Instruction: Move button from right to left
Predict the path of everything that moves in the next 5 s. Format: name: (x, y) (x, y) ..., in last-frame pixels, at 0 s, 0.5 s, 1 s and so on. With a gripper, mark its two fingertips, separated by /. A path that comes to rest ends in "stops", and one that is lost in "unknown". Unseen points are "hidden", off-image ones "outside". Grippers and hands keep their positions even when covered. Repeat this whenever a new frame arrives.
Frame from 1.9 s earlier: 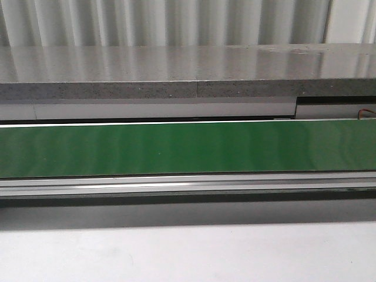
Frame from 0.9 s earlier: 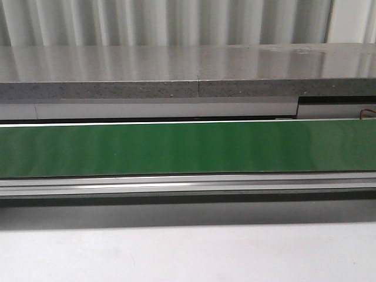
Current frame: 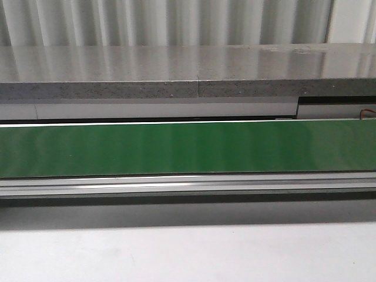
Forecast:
yellow-capped push button with blue base: hidden hidden hidden hidden hidden hidden hidden (375, 129) (374, 129) (362, 130) (343, 131)

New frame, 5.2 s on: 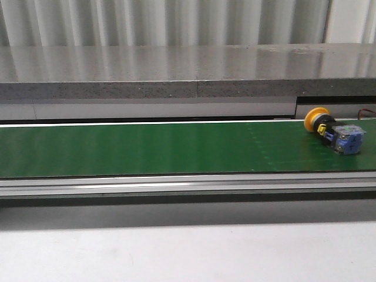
yellow-capped push button with blue base: (335, 132) (314, 132) (291, 132) (270, 133) (249, 133) (229, 134) (207, 134) (184, 135) (162, 135) (142, 136) (97, 83)
robot's left gripper: outside outside outside outside outside outside outside (56, 87)/(113, 78) (132, 115)/(182, 113) (130, 154)/(163, 157) (101, 104)/(125, 109)

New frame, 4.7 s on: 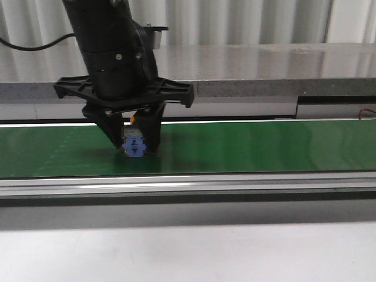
yellow-capped push button with blue base: (135, 136) (72, 47) hidden hidden hidden hidden hidden hidden hidden hidden hidden
robot's left gripper: (129, 153)/(154, 156) (58, 58)/(84, 65) outside outside outside outside outside outside outside outside outside

